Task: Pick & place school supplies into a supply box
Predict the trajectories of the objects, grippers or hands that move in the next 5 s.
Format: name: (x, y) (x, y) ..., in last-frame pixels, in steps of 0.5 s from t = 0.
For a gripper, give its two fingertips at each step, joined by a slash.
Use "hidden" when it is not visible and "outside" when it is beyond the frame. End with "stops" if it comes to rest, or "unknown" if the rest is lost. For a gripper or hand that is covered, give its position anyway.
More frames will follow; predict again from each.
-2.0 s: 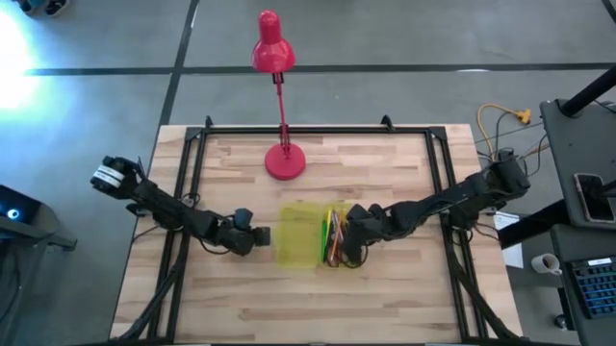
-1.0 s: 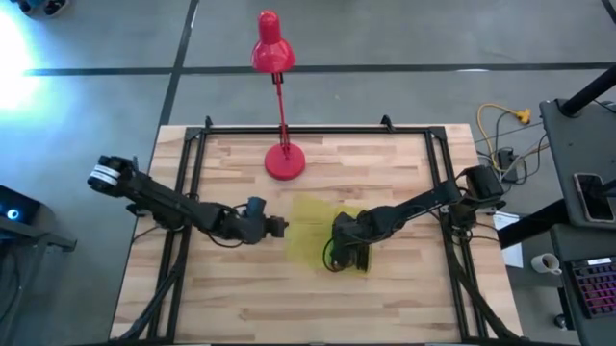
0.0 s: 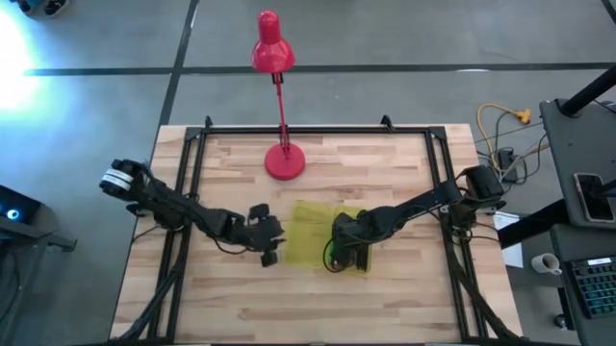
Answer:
translucent yellow supply box: (327, 237) (327, 237) (329, 237) (333, 237) (336, 237) (339, 237) (342, 239) (346, 241) (350, 243) (338, 241) (337, 240)
robot's left gripper: (285, 231)/(286, 238) (281, 232)/(281, 238) (288, 230)/(288, 236) (292, 224)/(292, 231) (305, 222)/(306, 229) (311, 222)/(313, 230) (317, 224)/(318, 231) (342, 231)/(343, 238) (354, 250)/(354, 256) (351, 229)/(352, 237) (302, 192)/(305, 198)
robot's right gripper: (343, 242)/(345, 240) (343, 242)/(345, 240) (344, 242)/(346, 240) (347, 243)/(349, 240) (347, 242)/(348, 240) (339, 244)/(341, 241) (351, 238)/(352, 235) (397, 240)/(399, 238) (399, 252)/(402, 250) (394, 245)/(397, 243) (382, 248)/(384, 247)

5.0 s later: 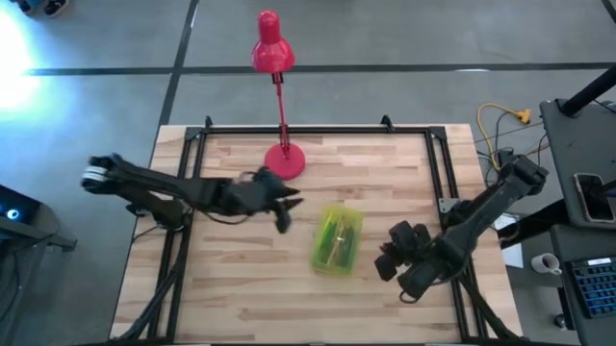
robot's left gripper: (302, 192)/(305, 198) (286, 212)/(288, 216) (269, 205)/(269, 210) (248, 196)/(247, 201) (246, 197)/(244, 202) (252, 203)/(252, 208) (249, 197)/(249, 202) (237, 172)/(237, 176) (241, 177)/(242, 181) (248, 185)/(250, 189) (251, 192)/(253, 196)
robot's right gripper: (382, 248)/(384, 247) (360, 238)/(362, 235) (357, 216)/(356, 213) (389, 203)/(388, 200) (388, 203)/(387, 200) (382, 211)/(382, 209) (392, 203)/(391, 201) stops

